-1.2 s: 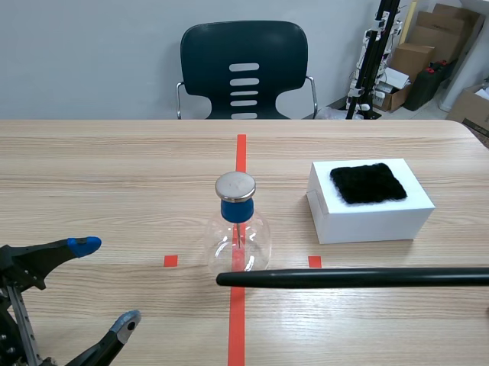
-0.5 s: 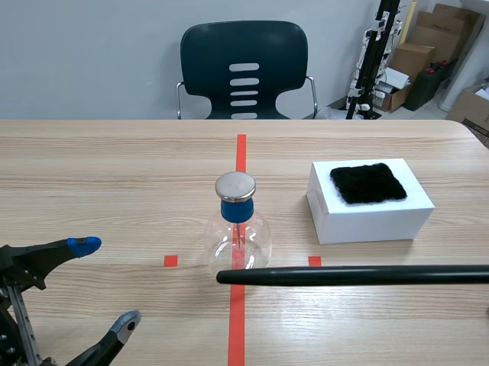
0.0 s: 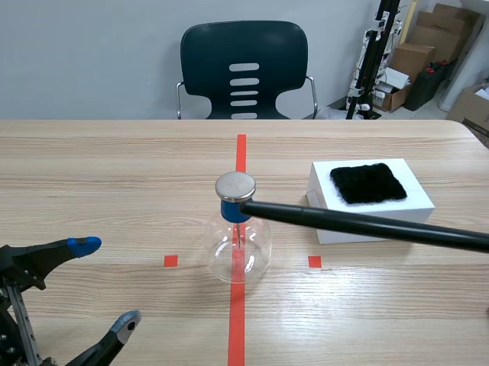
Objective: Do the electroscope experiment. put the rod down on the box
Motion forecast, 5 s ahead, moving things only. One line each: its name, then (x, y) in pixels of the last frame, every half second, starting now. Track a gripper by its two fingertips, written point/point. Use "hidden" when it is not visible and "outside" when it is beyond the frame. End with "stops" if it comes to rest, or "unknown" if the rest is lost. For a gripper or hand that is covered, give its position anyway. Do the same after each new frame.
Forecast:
black rod with red handle: (374, 226) (471, 43) hidden hidden (484, 125) (476, 156) (463, 188) (462, 204) (457, 209) (454, 217) (454, 220)
right gripper: outside outside outside outside outside outside (478, 235)/(487, 247) (474, 240)/(486, 254) (463, 242)/(478, 256) (459, 247)/(475, 259) (462, 242)/(479, 254)

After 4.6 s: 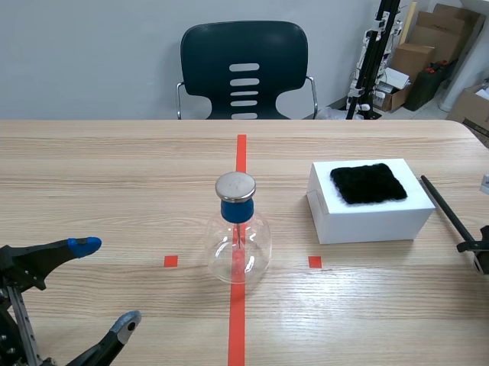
right gripper: (458, 248)/(475, 260) (463, 240)/(480, 252) (467, 233)/(485, 244) (471, 226)/(487, 238) outside outside outside outside outside outside outside

